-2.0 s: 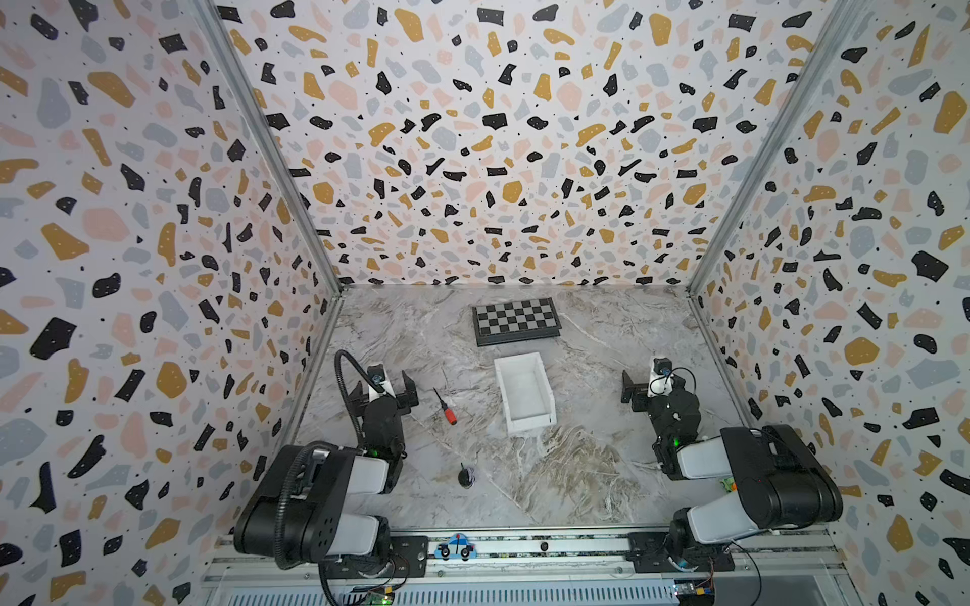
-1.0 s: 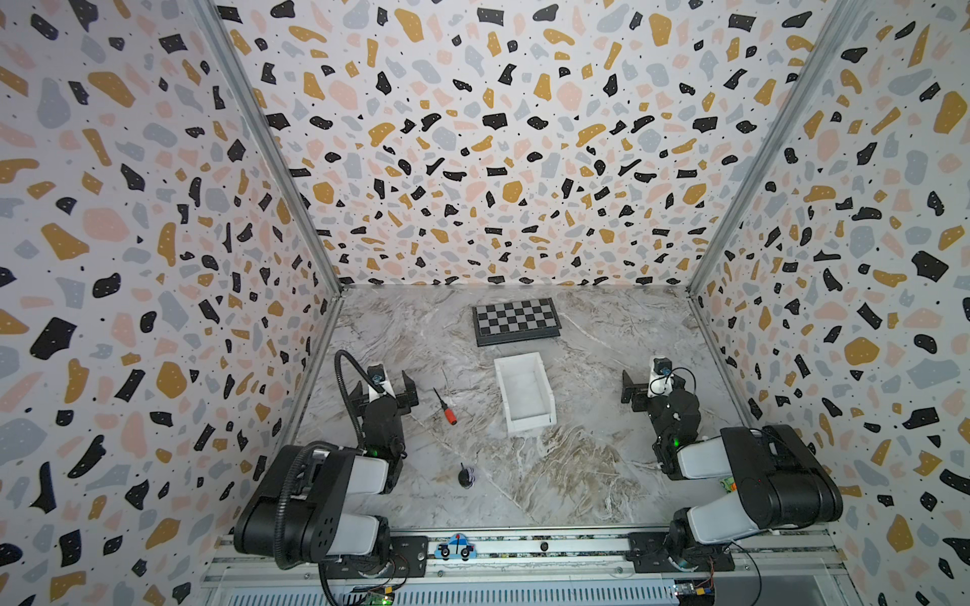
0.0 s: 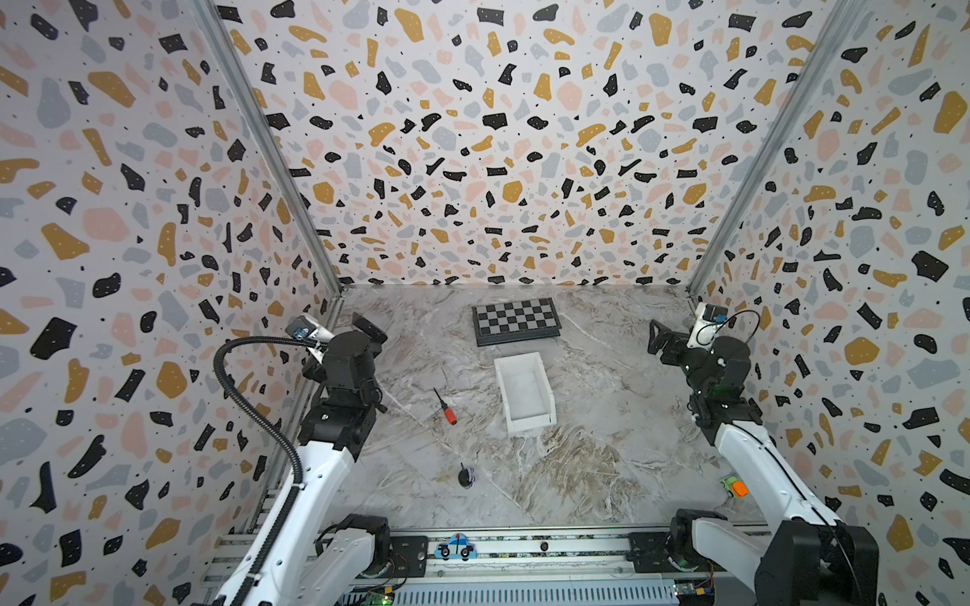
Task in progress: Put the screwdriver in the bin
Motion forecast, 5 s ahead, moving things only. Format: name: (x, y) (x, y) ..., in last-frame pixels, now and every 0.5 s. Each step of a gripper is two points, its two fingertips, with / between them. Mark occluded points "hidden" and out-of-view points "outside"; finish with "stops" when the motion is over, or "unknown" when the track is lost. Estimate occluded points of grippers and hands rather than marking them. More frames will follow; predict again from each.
left gripper: (315, 339)/(355, 314) (414, 384)/(442, 374) (438, 403)/(465, 397) (440, 413)/(464, 406) (443, 415)/(459, 410) (446, 415)/(455, 410) (456, 408)/(465, 405) (482, 394)/(491, 393) (517, 396)/(526, 397) (521, 403)/(531, 405) (520, 402)/(534, 405)
right gripper: (652, 320)/(691, 323) (625, 350)/(641, 368) (619, 365)/(630, 386) (618, 368)/(630, 389) (618, 368)/(630, 389) (619, 368)/(631, 389) (621, 369)/(633, 391) (624, 372)/(636, 394) (629, 374)/(640, 398) stops

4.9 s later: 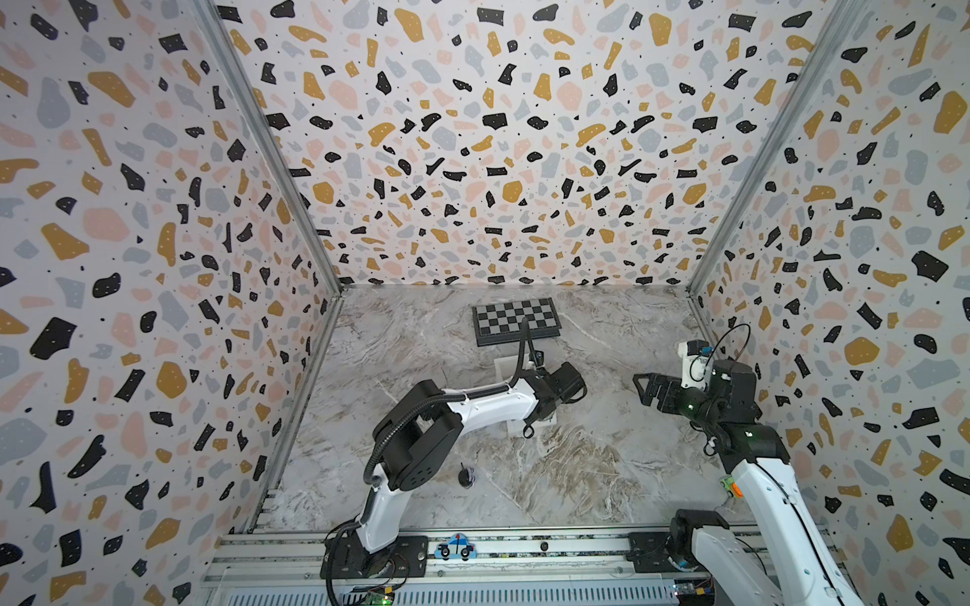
left gripper: (520, 403)/(532, 406) (520, 397)/(544, 401) (528, 355)/(557, 361) (478, 326)/(515, 326) (400, 329)/(445, 325) (343, 353)/(391, 341) (339, 380)/(386, 365) (346, 390)/(393, 377) (357, 389)/(401, 380) (366, 382)/(410, 374) (362, 382)/(406, 374)
right gripper: (634, 377)/(644, 403) (634, 379)/(644, 403) (629, 374)/(640, 398) (586, 371)/(599, 394) (573, 361)/(588, 384) (611, 347)/(633, 364) (624, 356)/(658, 363) (636, 359)/(675, 364) (635, 369)/(675, 372) (620, 372)/(661, 372) (623, 370)/(664, 370)

